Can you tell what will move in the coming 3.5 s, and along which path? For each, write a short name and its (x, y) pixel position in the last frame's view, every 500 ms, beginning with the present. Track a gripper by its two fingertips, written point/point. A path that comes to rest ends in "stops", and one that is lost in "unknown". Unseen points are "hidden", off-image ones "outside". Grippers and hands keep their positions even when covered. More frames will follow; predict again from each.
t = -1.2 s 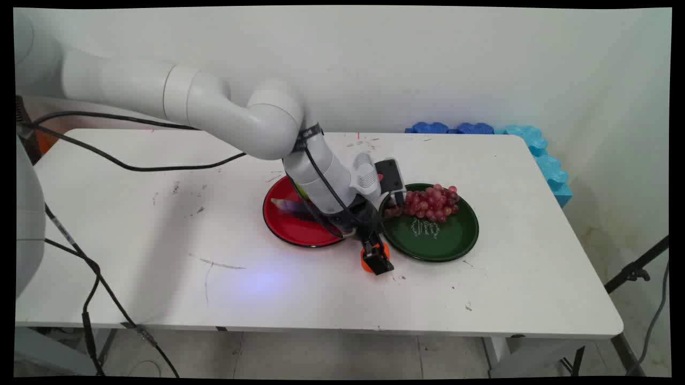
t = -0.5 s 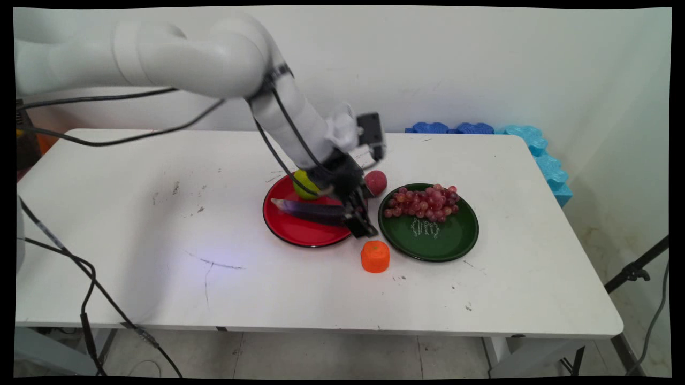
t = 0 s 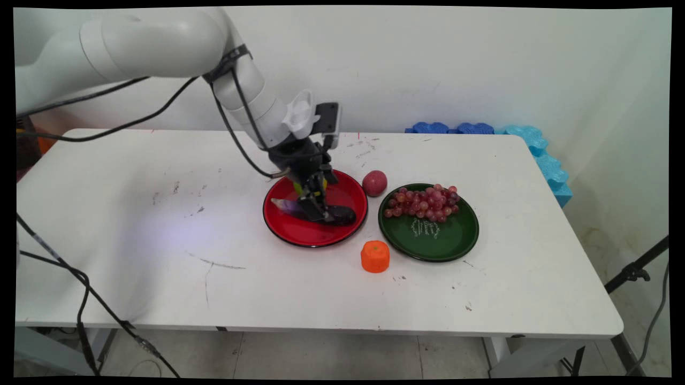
purple eggplant: (316, 213) (316, 213) (315, 214) (327, 213) (341, 212) (354, 211) (365, 241) (376, 273)
black robot gripper: (321, 220)/(320, 197) (306, 227)/(310, 204) (305, 226)/(309, 209) (319, 224)/(320, 208) (336, 223)/(334, 207) (352, 221)/(348, 205) (362, 253)/(357, 235) (371, 286)/(366, 266)

